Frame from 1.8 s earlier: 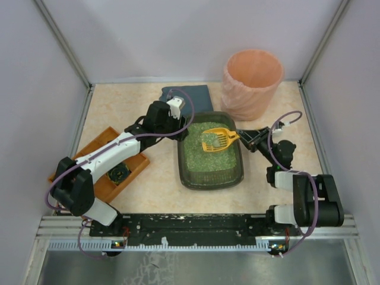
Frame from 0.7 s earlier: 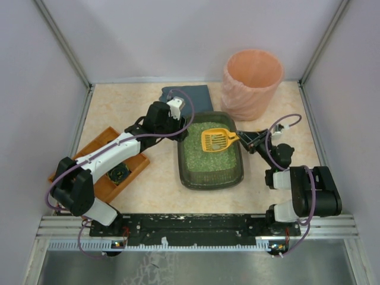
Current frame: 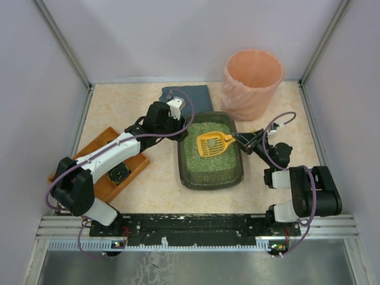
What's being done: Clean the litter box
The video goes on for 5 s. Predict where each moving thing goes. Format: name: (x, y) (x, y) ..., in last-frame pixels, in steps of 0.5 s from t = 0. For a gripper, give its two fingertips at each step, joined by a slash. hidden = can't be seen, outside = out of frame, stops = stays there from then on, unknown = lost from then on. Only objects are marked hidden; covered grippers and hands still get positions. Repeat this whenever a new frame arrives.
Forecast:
yellow slotted litter scoop: (220, 142) (220, 140) (230, 110) (255, 71) (269, 59) (260, 63) (255, 58) (234, 81) (219, 126) (214, 139) (217, 145)
grey-green litter clump: (212, 143) (217, 138) (222, 110) (237, 74) (255, 59) hidden hidden hidden hidden hidden hidden
robot's left gripper: (178, 129)/(188, 133) (178, 129)/(188, 133) (177, 129)/(188, 133) (176, 128)/(187, 133) (176, 128)/(187, 133) (175, 128)/(187, 133) (175, 128)/(187, 133) (171, 125)/(183, 129) (149, 116)/(163, 115) (146, 114)/(160, 113) (159, 120)/(170, 121)
robot's right gripper: (232, 133)/(232, 134) (232, 132)/(232, 133) (240, 101)/(240, 102) (272, 61)/(273, 63) (285, 53)/(286, 55) (262, 52)/(264, 52) (260, 44)/(262, 44) (230, 77)/(232, 77) (210, 115)/(212, 115) (207, 128)/(209, 127) (211, 136)/(213, 136)

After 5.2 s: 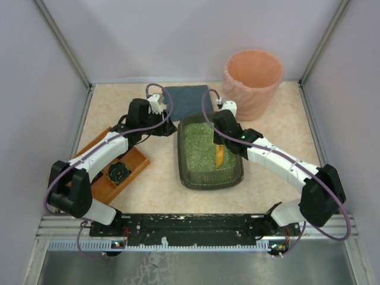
grey-green litter clump: hidden hidden hidden hidden hidden (212, 158) (214, 152) (217, 153) (215, 153) (213, 145) (210, 138)
robot's left gripper: (167, 128)/(176, 129) (178, 136)/(185, 139) (180, 142)/(185, 144) (181, 142)/(186, 144) (180, 140)/(185, 142) (179, 137)/(184, 139) (174, 133)/(182, 136) (171, 128)/(180, 131) stops
robot's right gripper: (216, 135)/(218, 135) (221, 138)/(223, 139) (217, 135)/(219, 136) (212, 142)/(213, 143) (220, 144)/(220, 145) (227, 135)/(228, 136) (233, 129)/(234, 130) (234, 131)/(235, 132) (233, 129)/(233, 130) (232, 127)/(232, 127) (233, 126)/(233, 126)

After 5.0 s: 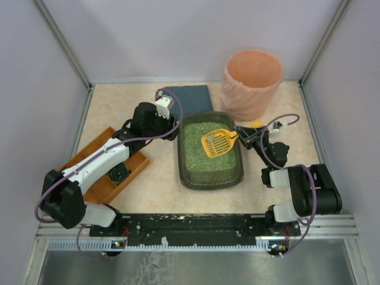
yellow slotted litter scoop: (224, 140) (223, 138) (240, 99) (261, 59) (269, 57) (262, 56) (232, 93) (221, 121) (221, 129) (217, 135) (209, 144)
grey-green litter clump: (210, 138) (208, 136) (225, 97) (245, 58) (252, 65) hidden hidden hidden hidden hidden hidden
robot's left gripper: (171, 127)/(180, 131) (171, 127)/(180, 131) (171, 127)/(180, 131) (171, 127)/(180, 131) (171, 127)/(180, 131) (171, 129)/(180, 132) (173, 131)/(181, 134) (176, 135)/(184, 139) (178, 139)/(186, 143) (178, 142)/(186, 146) (180, 143)/(187, 146)
robot's right gripper: (234, 126)/(234, 127) (232, 124)/(232, 125) (246, 87)/(246, 87) (276, 42)/(276, 43) (275, 45)/(276, 46) (268, 39)/(269, 39) (222, 79)/(223, 78) (220, 108)/(221, 108) (219, 115)/(220, 115) (217, 123)/(218, 123) (206, 133)/(207, 133)

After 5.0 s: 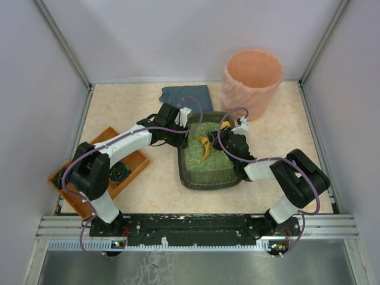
yellow slotted litter scoop: (209, 144) (207, 149) (209, 149) (211, 148) (213, 147) (217, 144) (221, 140) (222, 139) (222, 138) (225, 136) (226, 136)
grey-green litter clump: hidden hidden hidden hidden (200, 152) (207, 148) (213, 144) (218, 143) (222, 142) (224, 142) (221, 140)
robot's left gripper: (180, 143)/(187, 146) (180, 143)/(188, 147) (178, 135)/(188, 140) (178, 136)/(188, 141) (172, 129)/(182, 134) stops
robot's right gripper: (207, 133)/(208, 133) (207, 140)/(208, 141) (213, 145)/(213, 146) (217, 142)/(217, 143) (226, 137)/(226, 138) (235, 135)/(235, 136) (234, 132)/(234, 133) (235, 129)/(234, 130) (234, 129)/(233, 130) (237, 125)/(237, 126) (239, 126)/(239, 126)

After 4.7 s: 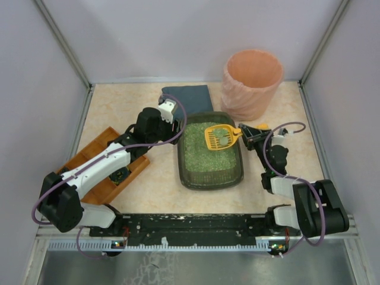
yellow slotted litter scoop: (227, 135) (225, 137) (224, 137) (224, 135) (224, 127) (237, 92) (261, 63) (271, 58) (268, 63) (258, 45) (220, 100)
grey-green litter clump: (224, 141) (218, 139) (217, 141) (216, 140) (217, 133) (227, 98) (250, 69) (260, 67) hidden hidden hidden
robot's right gripper: (240, 124)/(240, 125) (240, 125)/(240, 126) (240, 126)/(240, 126) (240, 125)/(239, 125) (236, 121)/(236, 121) (251, 82)/(250, 83) (276, 50)/(276, 51) (280, 42)/(281, 43) (270, 47)/(271, 48) (257, 28)/(259, 28) (216, 88)/(218, 88)

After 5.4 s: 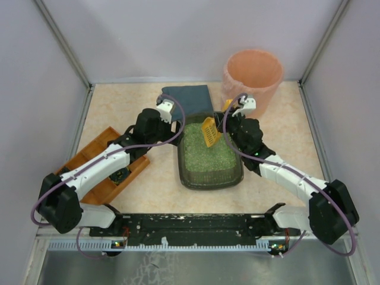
yellow slotted litter scoop: (215, 126) (214, 139) (206, 144) (205, 147) (209, 150) (211, 148) (216, 143) (220, 141) (221, 139) (225, 133) (220, 135)
grey-green litter clump: hidden hidden hidden hidden hidden (198, 143) (203, 142) (210, 140) (213, 141) (218, 140) (213, 139)
robot's left gripper: (166, 127)/(183, 134) (171, 133)/(184, 139) (173, 135)/(185, 140) (173, 136)/(185, 141) (173, 136)/(184, 140) (171, 132)/(182, 137) (167, 126)/(180, 131) stops
robot's right gripper: (214, 112)/(215, 112) (218, 126)/(219, 127) (208, 133)/(209, 134) (208, 136)/(209, 137) (214, 139)/(215, 139) (219, 135)/(220, 135) (231, 132)/(231, 132) (236, 132)/(236, 133) (229, 129)/(229, 130) (234, 120)/(234, 121) (232, 122)/(232, 123)

